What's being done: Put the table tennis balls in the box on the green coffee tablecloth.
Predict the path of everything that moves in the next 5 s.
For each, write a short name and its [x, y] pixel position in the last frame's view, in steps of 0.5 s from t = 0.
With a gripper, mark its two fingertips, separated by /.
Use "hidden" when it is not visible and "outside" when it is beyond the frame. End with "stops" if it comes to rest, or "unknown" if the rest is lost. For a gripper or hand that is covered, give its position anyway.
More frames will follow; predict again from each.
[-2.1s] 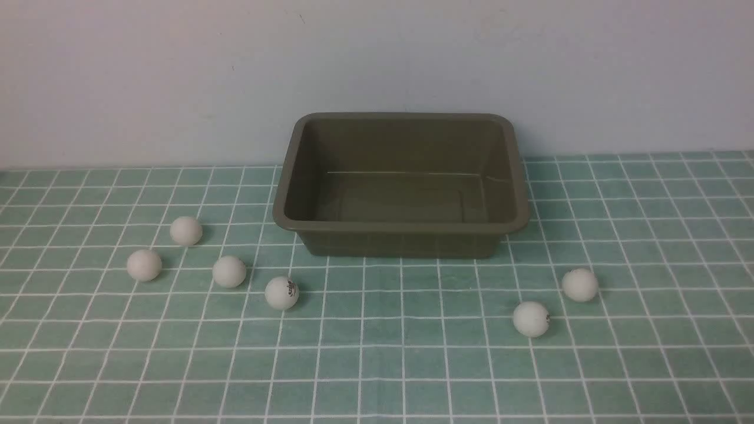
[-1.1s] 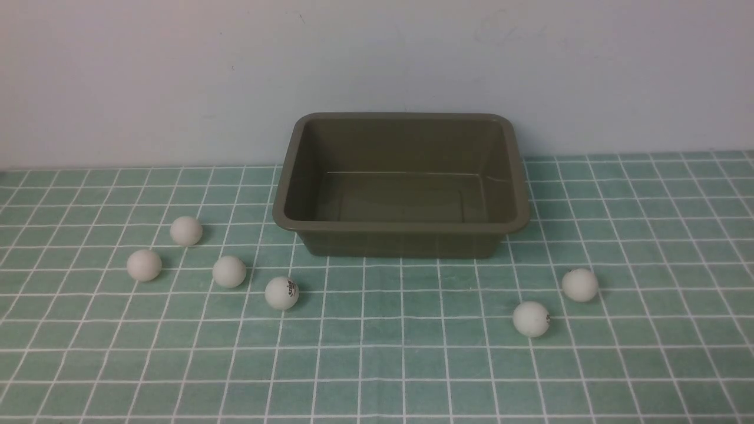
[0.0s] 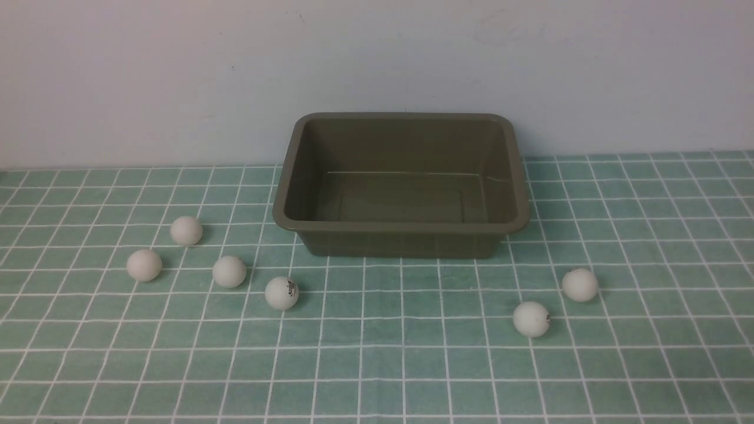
left gripper: outside [89, 412]/[101, 423] [95, 376]/[115, 389] [54, 349]/[78, 358] [14, 333]/[40, 343] outside outside [82, 269]/[99, 291] [96, 280]/[99, 311] [29, 244]/[33, 267] [11, 231]/[15, 252]
right gripper: outside outside outside outside outside outside outside [640, 206]/[649, 182] [636, 220]/[644, 195] [639, 253]/[644, 227] [641, 281]/[644, 259]

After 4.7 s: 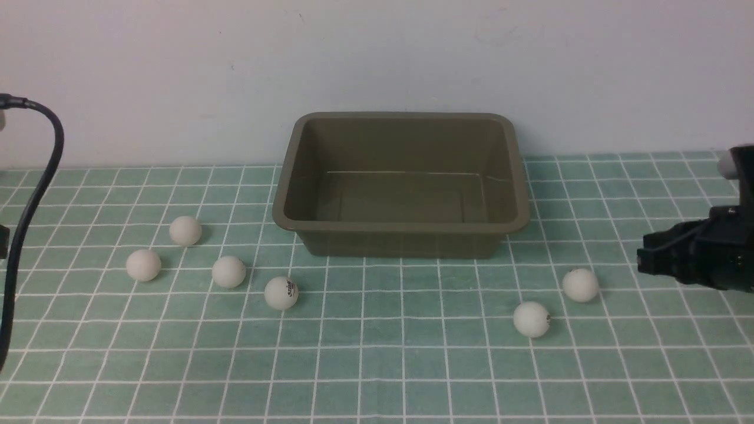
white table tennis ball: [580, 284] [580, 284] [580, 284] [580, 284] [580, 284] [581, 284] [586, 274] [560, 233] [479, 163] [452, 170] [422, 209]
left gripper: [2, 230]/[6, 250] [16, 233]/[21, 254] [31, 236]/[35, 258] [33, 238]/[37, 261] [34, 240]/[38, 262] stops
right gripper: [640, 266]/[644, 240] [643, 290]/[644, 271] [646, 314]/[644, 302] [591, 228]/[584, 208] [575, 252]/[564, 223] [565, 279]/[574, 254] [567, 283]/[603, 267] [540, 240]/[577, 226] [460, 170]/[494, 155] [435, 177]/[465, 166] [439, 167]/[465, 157]

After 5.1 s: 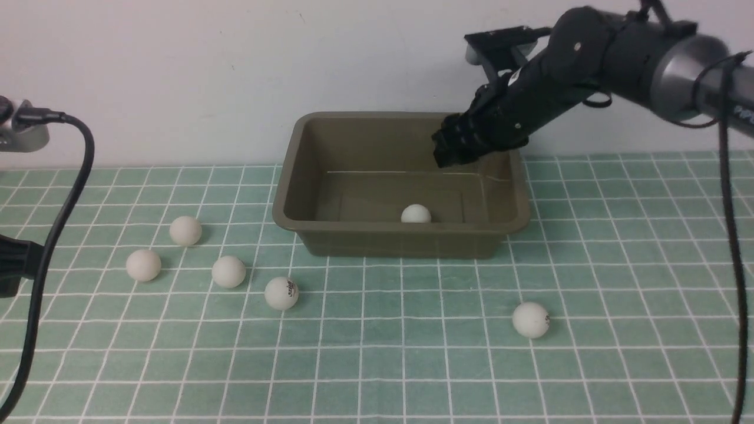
white table tennis ball: [416, 218] [380, 220] [362, 215] [354, 211] [356, 213] [365, 215] [379, 217] [395, 219] [408, 218] stops
white table tennis ball: [531, 319] [531, 319] [531, 319] [531, 319] [531, 319] [531, 319] [537, 333] [500, 256] [465, 168] [475, 199] hidden
left gripper: [35, 245]/[39, 269] [37, 247]/[41, 271] [38, 249]/[42, 274] [39, 251]/[42, 276] [39, 251]/[42, 276] [39, 251]/[42, 276] [39, 251]/[42, 276] [39, 251]/[42, 276] [39, 250]/[42, 275] [39, 250]/[42, 274] [46, 228]/[49, 251]
right gripper: [441, 164]/[465, 153] [499, 193]/[541, 182] [516, 268]/[561, 257] [518, 314]/[561, 304] [514, 304]/[557, 294] [515, 315]/[555, 305] [520, 338]/[558, 328] [482, 261]/[519, 250] [449, 174]/[482, 166] [454, 191]/[483, 187] [450, 146]/[480, 141]

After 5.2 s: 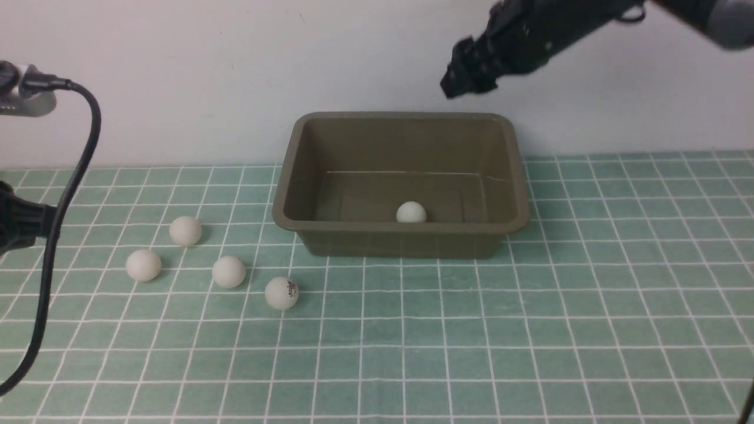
white table tennis ball: [144, 265] [144, 265] [144, 265] [144, 265] hidden hidden [135, 290] [130, 298] [124, 302] [122, 299] [120, 296]
left gripper: [52, 210]/[54, 231] [125, 225]/[126, 242] [157, 236]/[149, 256] [174, 243]/[159, 265] [179, 250]/[160, 273] [179, 250]/[160, 271] [166, 263]/[144, 287] [145, 254]/[114, 284] [140, 249]/[101, 281] [153, 261]/[108, 289] [166, 274]/[116, 297]

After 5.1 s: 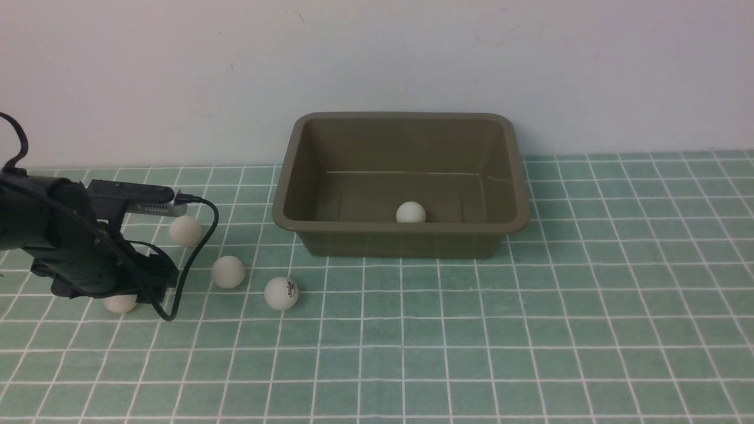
white table tennis ball: [119, 296] [131, 244] [144, 157] [313, 155] [361, 203] [375, 211] [385, 210] [382, 217] stops
white table tennis ball: [185, 231] [185, 231] [185, 231] [185, 231] [185, 231] [185, 231] [185, 231] [185, 231] [203, 223] [280, 183] [344, 161]
left gripper: [170, 277]/[118, 299] [159, 232]/[126, 247] [165, 144]/[140, 159] [329, 146]/[307, 160] [365, 144]/[342, 164] [283, 163]/[244, 177] [202, 189]/[148, 195] [207, 218]/[160, 223] [219, 221]/[184, 224] [296, 181]/[263, 183] [359, 160]/[329, 159]

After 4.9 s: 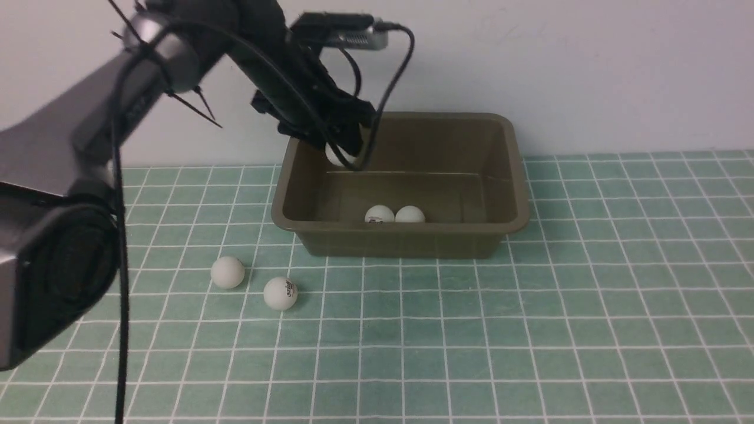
white table tennis ball: [342, 151] [352, 188] [356, 206] [356, 210] stops
white table tennis ball: [229, 272] [229, 272] [229, 272] [229, 272] [229, 272] [229, 272] [229, 272] [229, 272] [218, 262] [200, 246] [262, 139]
left gripper: [357, 150]/[326, 150] [361, 179]/[324, 171] [352, 175]/[299, 158] [279, 152]/[219, 135] [239, 258]/[183, 237] [244, 266]/[189, 245] [249, 274]/[195, 254] [251, 279]/[199, 260] [239, 272]/[193, 255] [217, 259]/[181, 244] [279, 146]/[240, 139]

